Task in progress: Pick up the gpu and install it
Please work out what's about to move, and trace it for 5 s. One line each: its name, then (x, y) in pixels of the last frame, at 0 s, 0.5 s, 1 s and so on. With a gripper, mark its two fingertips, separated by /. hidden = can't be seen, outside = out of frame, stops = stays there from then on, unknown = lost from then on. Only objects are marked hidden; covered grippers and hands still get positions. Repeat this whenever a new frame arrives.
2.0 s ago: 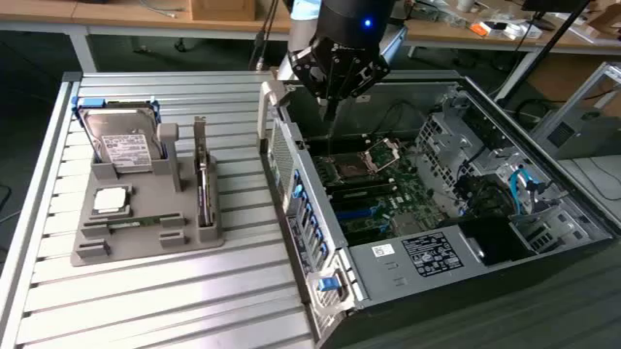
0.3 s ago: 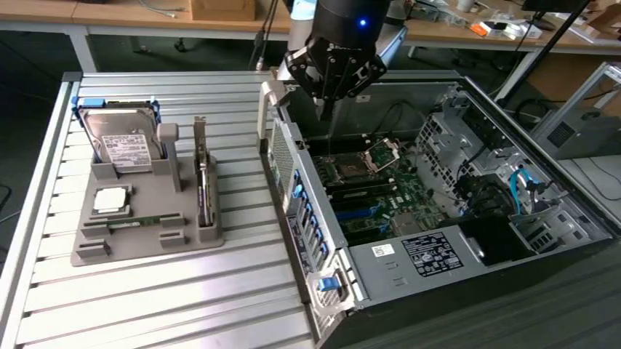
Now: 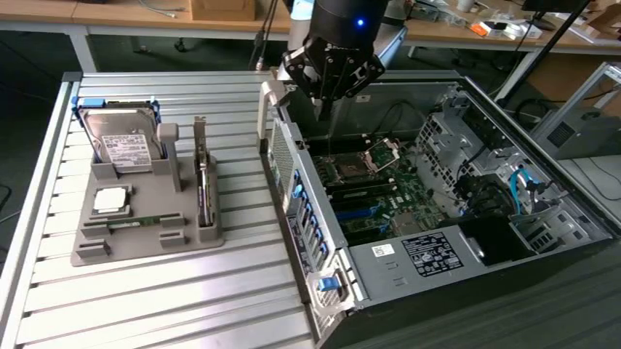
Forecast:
gripper: (321, 116)/(321, 116) (317, 116)/(317, 116) (314, 116)/(313, 116) (312, 116)/(311, 116) (310, 116)/(309, 116) (309, 116)/(308, 116) (307, 116)/(307, 116) (306, 116)/(305, 116) (304, 116)/(303, 116) (301, 117)/(301, 117) (299, 117)/(298, 117)

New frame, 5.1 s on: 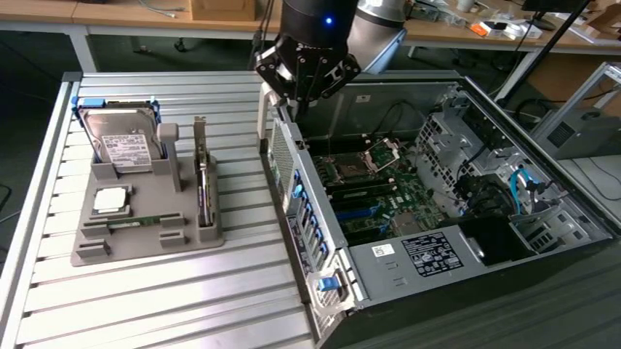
gripper: (298, 117)/(298, 117) (295, 117)/(294, 117) (292, 117)/(291, 117) (288, 117)/(288, 117) (285, 117)/(284, 117) (282, 118)/(281, 118) (279, 118)/(278, 118) (276, 118)/(276, 118) (273, 118)/(272, 118) (270, 118)/(269, 118) (267, 118)/(267, 118)

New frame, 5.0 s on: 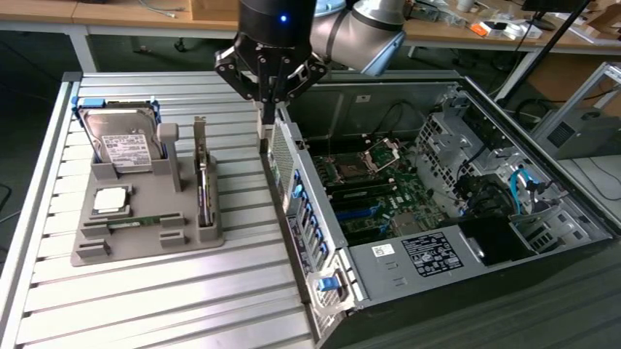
gripper: (267, 118)/(267, 118) (264, 118)/(264, 118) (262, 119)/(261, 119) (259, 119)/(258, 119) (256, 119)/(255, 119) (253, 119)/(253, 119) (251, 119)/(250, 119) (248, 119)/(247, 119) (243, 120)/(243, 120) (239, 120)/(239, 120) (235, 120)/(234, 120)

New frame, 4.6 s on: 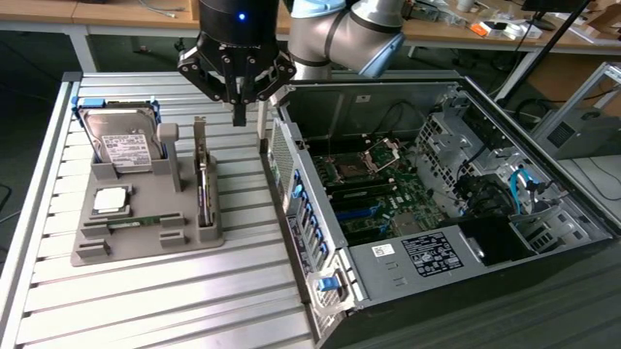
gripper: (238, 120)/(238, 120) (234, 120)/(233, 120) (229, 120)/(228, 120) (224, 121)/(223, 121) (218, 121)/(218, 121) (216, 121)/(216, 121) (216, 121)/(216, 121) (216, 121)/(216, 121) (220, 121)/(212, 121) (227, 121)/(204, 121) (234, 120)/(197, 120)

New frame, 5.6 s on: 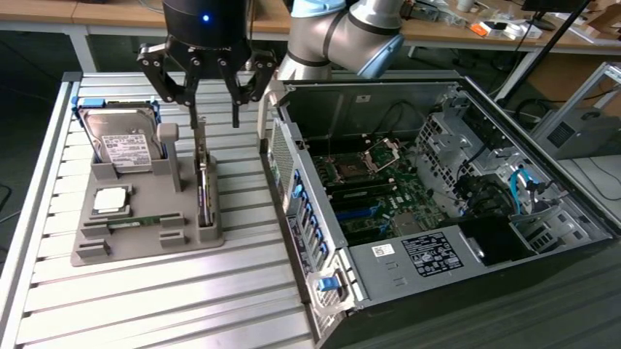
gripper: (233, 121)/(196, 122) (230, 124)/(194, 125) (228, 127)/(192, 127) (226, 129)/(190, 130) (225, 132)/(189, 133) (224, 135)/(189, 136) (224, 137)/(189, 138) (224, 138)/(189, 139) (223, 139)/(189, 140) (221, 142)/(188, 143) (219, 144)/(186, 145)

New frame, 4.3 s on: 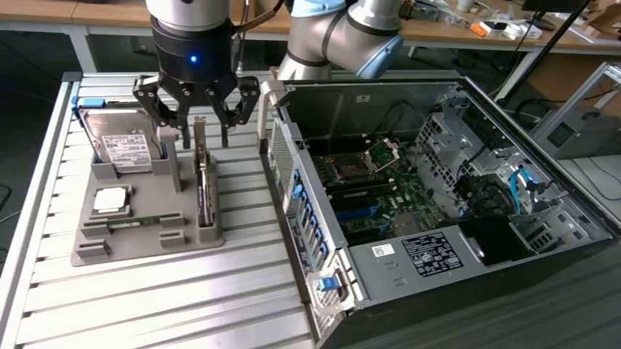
gripper: (222, 140)/(188, 141) (220, 143)/(187, 144) (218, 145)/(185, 147) (216, 148)/(183, 149) (214, 150)/(181, 151) (213, 152)/(181, 153) (212, 153)/(180, 154) (211, 154)/(179, 156) (210, 156)/(178, 157) stops

